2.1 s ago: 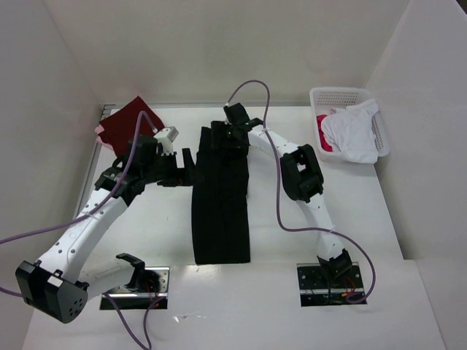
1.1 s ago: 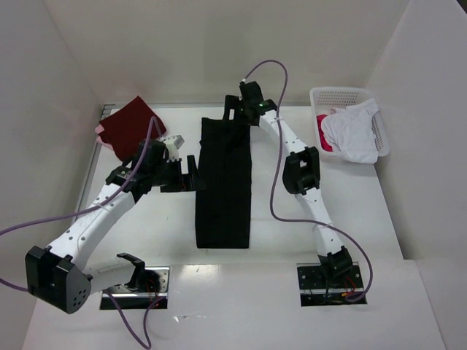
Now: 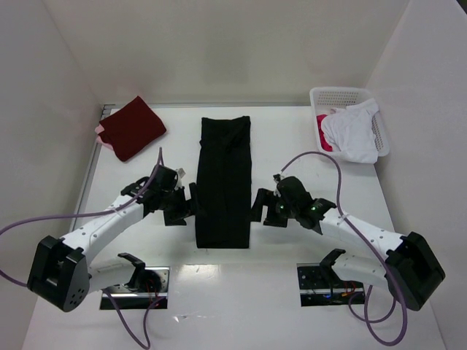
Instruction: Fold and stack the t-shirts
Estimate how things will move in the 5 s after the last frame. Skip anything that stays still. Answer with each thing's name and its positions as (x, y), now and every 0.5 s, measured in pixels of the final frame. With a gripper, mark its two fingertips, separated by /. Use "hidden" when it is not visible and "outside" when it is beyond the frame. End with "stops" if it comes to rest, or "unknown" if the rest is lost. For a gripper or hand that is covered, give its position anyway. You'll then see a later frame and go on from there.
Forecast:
black t-shirt: (224, 183) (224, 183) (224, 183) (224, 183) (224, 183) (225, 177) (228, 163) (228, 158) stops
robot's left gripper: (187, 223)/(207, 216) (191, 237)/(210, 230) (189, 242)/(206, 235) (192, 241)/(205, 236) (199, 240)/(199, 240) (202, 228)/(202, 228) (206, 190)/(206, 190) (208, 163)/(208, 163) (196, 160)/(210, 155) (191, 162)/(209, 156) (198, 204)/(213, 197)
robot's right gripper: (245, 218)/(262, 222) (241, 244)/(255, 248) (239, 240)/(253, 243) (240, 241)/(250, 243) (243, 242)/(245, 242) (246, 235)/(246, 235) (252, 186)/(252, 186) (245, 161)/(245, 161) (242, 145)/(252, 149) (254, 154)/(267, 160) (253, 192)/(265, 195)

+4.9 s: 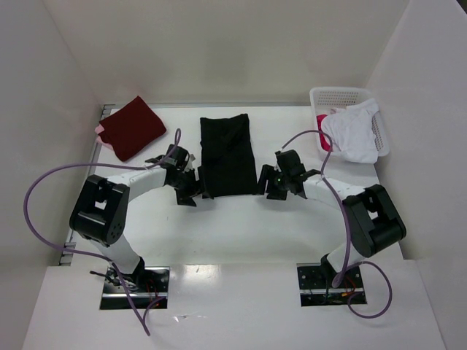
black t-shirt: (228, 156) (228, 156) (228, 156) (228, 161) (225, 172) (223, 173) (223, 166) (225, 160) (228, 155) stops
robot's left gripper: (196, 204)/(213, 197) (201, 200)/(213, 194) (205, 196)/(213, 192) (206, 196)/(206, 196) (206, 210)/(206, 210) (200, 185)/(200, 185) (198, 148)/(198, 148) (197, 140)/(201, 138) (187, 143)/(203, 135) (196, 166)/(212, 156) (199, 163)/(213, 151)
robot's right gripper: (253, 193)/(266, 197) (254, 194)/(264, 196) (252, 188)/(258, 190) (256, 192)/(256, 192) (246, 212)/(246, 212) (247, 179)/(247, 179) (243, 145)/(243, 145) (240, 126)/(252, 130) (240, 124)/(259, 128) (250, 141)/(250, 141) (244, 140)/(244, 140)

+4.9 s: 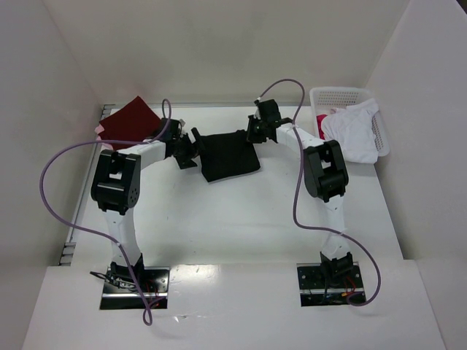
black t-shirt: (228, 155) (229, 155) (200, 140) (171, 125) (149, 116) (141, 121) (133, 126) (128, 129) stops
robot's left gripper: (197, 165)/(212, 153) (208, 160)/(221, 148) (214, 157)/(214, 157) (182, 120)/(182, 120) (141, 109)/(141, 109) (114, 109)/(114, 109) (106, 130)/(118, 113) (84, 117)/(98, 98) (112, 133)/(125, 118) (118, 118)/(134, 105) (179, 113)/(198, 112)
robot's right gripper: (244, 141)/(245, 141) (243, 143)/(243, 143) (241, 142)/(247, 143) (266, 100)/(286, 107) (266, 126)/(285, 134) (265, 129)/(283, 137) (266, 128)/(285, 137) (284, 114)/(303, 124) (314, 100)/(333, 113) (341, 107)/(361, 121) (342, 126)/(361, 137)

